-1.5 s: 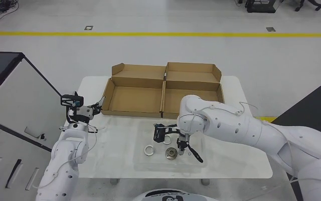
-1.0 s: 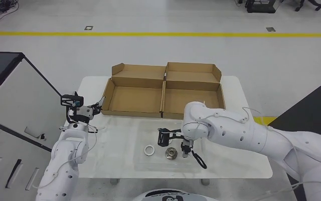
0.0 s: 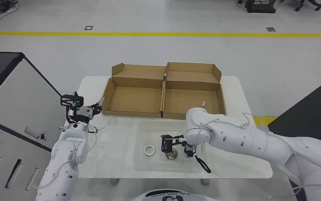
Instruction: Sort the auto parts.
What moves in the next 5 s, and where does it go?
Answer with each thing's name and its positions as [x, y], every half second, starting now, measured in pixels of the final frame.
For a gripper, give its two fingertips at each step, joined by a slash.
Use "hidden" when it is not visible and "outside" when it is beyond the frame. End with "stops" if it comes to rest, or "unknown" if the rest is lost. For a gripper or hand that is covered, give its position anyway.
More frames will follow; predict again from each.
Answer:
robot's right gripper: [189, 158]/[188, 143] [189, 159]/[188, 145] [189, 159]/[189, 145] [189, 159]/[189, 145] [190, 166]/[189, 137] [190, 165]/[189, 134] [192, 159]/[191, 144] [190, 158]/[190, 147] [190, 154]/[189, 150] [189, 148]/[189, 148] [185, 146]/[185, 146]

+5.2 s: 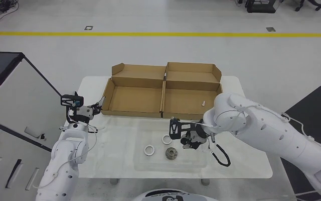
small silver bolt: hidden hidden [186, 137] [184, 139] [183, 142] [189, 131] [195, 129] [198, 129] [201, 129] [213, 128] [212, 128]
robot's right gripper: [184, 146]/[184, 145] [183, 143]/[183, 143] [187, 136]/[186, 136] [183, 141]/[182, 141] [182, 141]/[182, 141] [188, 131]/[187, 130] [195, 129]/[194, 129] [196, 126]/[195, 126] [196, 126]/[195, 126] [217, 128]/[216, 128] [211, 128]/[210, 127]

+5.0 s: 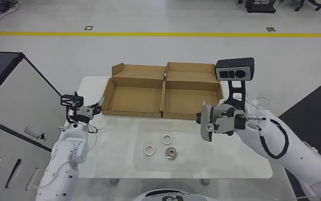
small silver bolt: [210, 128] [233, 123] [230, 125] [193, 131] [202, 129] [204, 130] [180, 105] [176, 93] [183, 90] [190, 87] hidden
robot's right gripper: [209, 128]/[208, 128] [224, 125]/[222, 125] [224, 124]/[223, 124] [190, 132]/[189, 132] [201, 128]/[200, 128] [202, 130]/[201, 130] [181, 112]/[180, 112] [171, 89]/[171, 89] [186, 82]/[186, 82] [193, 85]/[193, 84] [195, 89]/[196, 89]

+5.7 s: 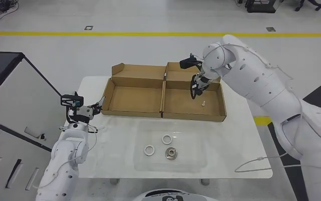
robot's right gripper: [195, 93]/[195, 93] [197, 90]/[198, 90] [194, 93]/[195, 93] [193, 99]/[194, 99] [193, 101]/[193, 101] [193, 103]/[194, 103] [182, 98]/[204, 93] [179, 88]/[200, 83] [181, 86]/[198, 80] [190, 96]/[201, 87] [206, 99]/[209, 94]

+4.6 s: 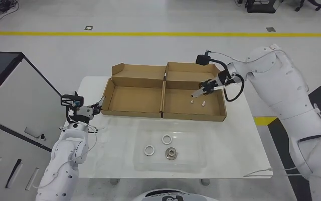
robot's left gripper: [74, 94]/[107, 98] [74, 94]/[107, 98] [74, 94]/[107, 98] [74, 94]/[107, 98] [90, 82]/[121, 101] [115, 90]/[134, 117] [121, 91]/[137, 119] [133, 94]/[146, 126] [159, 103]/[166, 138] [165, 109]/[163, 145] [172, 121]/[168, 155]
robot's right gripper: [192, 97]/[202, 89] [210, 99]/[212, 95] [219, 101]/[219, 98] stops

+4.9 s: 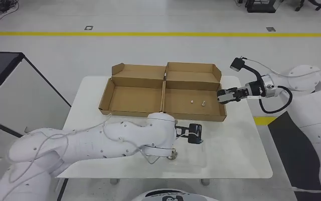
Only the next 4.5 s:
robot's left gripper: [171, 118]/[167, 152] [173, 123]/[169, 157] [174, 131]/[173, 164] [173, 138]/[172, 158] [172, 143]/[171, 159] [172, 146]/[171, 161] stops

